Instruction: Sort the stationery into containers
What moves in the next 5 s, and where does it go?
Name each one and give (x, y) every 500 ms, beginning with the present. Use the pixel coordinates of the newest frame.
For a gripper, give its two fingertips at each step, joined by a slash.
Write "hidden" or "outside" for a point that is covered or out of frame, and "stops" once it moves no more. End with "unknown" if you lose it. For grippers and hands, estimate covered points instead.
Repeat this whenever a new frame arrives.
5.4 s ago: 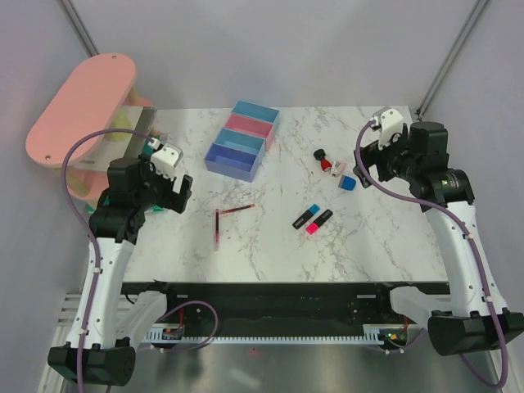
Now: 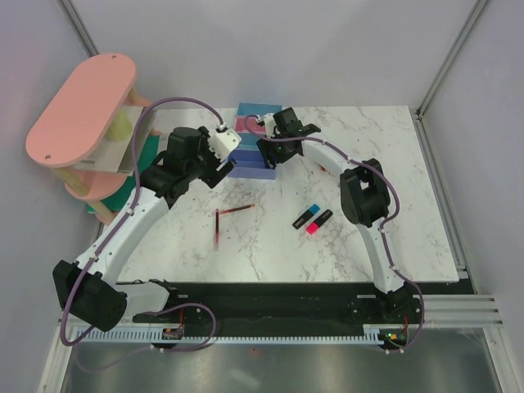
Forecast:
blue and pink four-bin organizer: (255, 141) (254, 141) (252, 141) (251, 141) (249, 141) (247, 141) (246, 141) (244, 141) (242, 141) stops
robot's left gripper: (204, 149)/(222, 170) (205, 153)/(223, 173) (205, 154)/(223, 175) (206, 157)/(223, 178) (207, 162)/(224, 182) (208, 162)/(225, 182) (205, 160)/(222, 180) (204, 162)/(221, 182) (204, 165)/(221, 185) (198, 159)/(216, 179) (188, 153)/(209, 172)
robot's right gripper: (267, 167)/(279, 158) (273, 164)/(282, 154) (277, 166)/(283, 154) (277, 168)/(279, 153) (278, 163)/(281, 143) (277, 152)/(284, 131) (282, 202)/(285, 187) (277, 198)/(281, 184) (277, 168)/(284, 153) (254, 172)/(259, 154) (241, 183)/(246, 167)

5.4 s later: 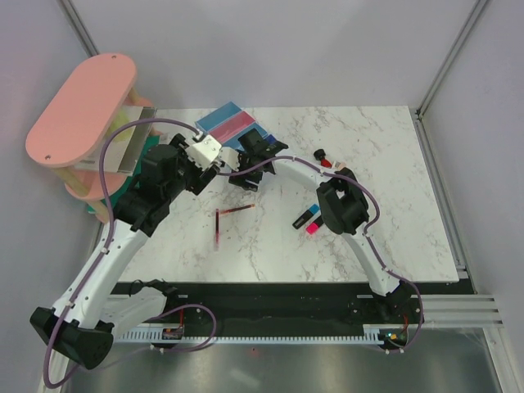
blue and pink four-bin organizer: (238, 141) (241, 142) (244, 144) (246, 145) (249, 146) (252, 148) (255, 149) (257, 150) (260, 152) (263, 153) (266, 154)
robot's left gripper: (184, 151)/(206, 170) (184, 156)/(206, 174) (184, 156)/(206, 174) (186, 156)/(207, 175) (210, 144)/(228, 163) (224, 97)/(242, 115) (214, 94)/(228, 112) (210, 103)/(223, 122) (209, 113)/(222, 133) (211, 122)/(223, 142) (216, 133)/(229, 154)
robot's right gripper: (245, 189)/(248, 172) (261, 180)/(263, 161) (291, 164)/(295, 145) (295, 169)/(297, 147) (289, 147)/(300, 123) (317, 149)/(334, 127) (327, 143)/(346, 121) (314, 157)/(331, 138) (288, 148)/(304, 134) (287, 145)/(304, 131) (292, 137)/(309, 121)

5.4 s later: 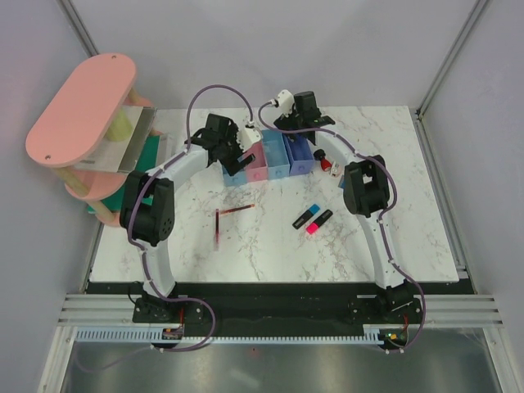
robot's left gripper: (230, 148)/(242, 168) (222, 144)/(236, 164) (203, 125)/(226, 140) (194, 134)/(219, 143) (193, 141)/(218, 152) (195, 156)/(219, 166) (194, 148)/(217, 157) (197, 145)/(220, 157) stops
robot's right gripper: (291, 132)/(307, 114) (298, 129)/(315, 111) (297, 128)/(314, 108) (294, 137)/(307, 116) (290, 141)/(300, 121) (296, 120)/(315, 101) (323, 126)/(344, 112) (319, 149)/(337, 135) (318, 165)/(331, 154) (321, 172)/(331, 164) (324, 172)/(331, 166)

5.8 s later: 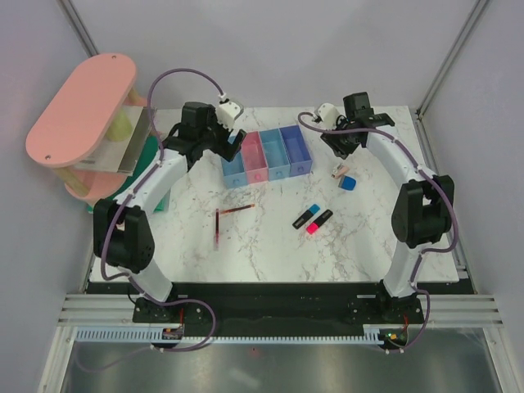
robot's left gripper: (219, 132)/(240, 148) (250, 123)/(267, 142) (260, 125)/(277, 141) (263, 124)/(279, 140) (267, 128)/(282, 143) (270, 138)/(284, 152) (270, 136)/(282, 150) (273, 136)/(284, 150) (271, 134)/(283, 148) (271, 136)/(284, 149) (274, 138)/(287, 152)
robot's right gripper: (336, 154)/(342, 146) (312, 160)/(316, 149) (304, 160)/(307, 148) (299, 158)/(303, 147) (296, 158)/(300, 147) (296, 159)/(300, 147) (299, 163)/(303, 152) (297, 163)/(301, 151) (295, 164)/(300, 152) (295, 161)/(300, 149) (292, 158)/(296, 146)

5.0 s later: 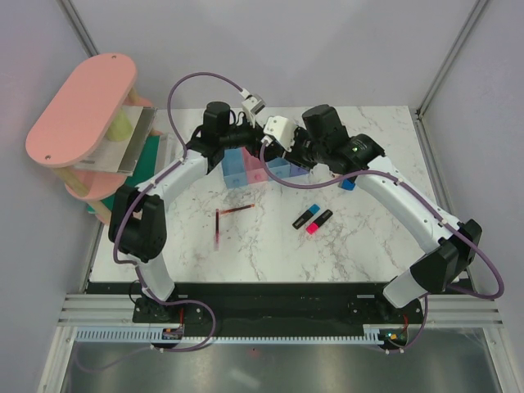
robot's left gripper: (274, 138)/(287, 152) (252, 141)/(269, 155) (231, 164)/(248, 183) (225, 172)/(242, 192) (224, 173)/(241, 193) (225, 171)/(241, 191) (225, 171)/(242, 191) (217, 166)/(237, 183) (215, 138)/(236, 154) (211, 139)/(232, 154) (207, 139)/(227, 154)
robot's right gripper: (292, 158)/(296, 146) (289, 153)/(294, 141) (288, 121)/(295, 111) (291, 133)/(297, 126) (289, 139)/(294, 132) (290, 146)/(295, 139) (287, 146)/(299, 131) (312, 141)/(330, 121) (349, 196)/(361, 177) (353, 198)/(362, 180) (351, 193)/(357, 177)

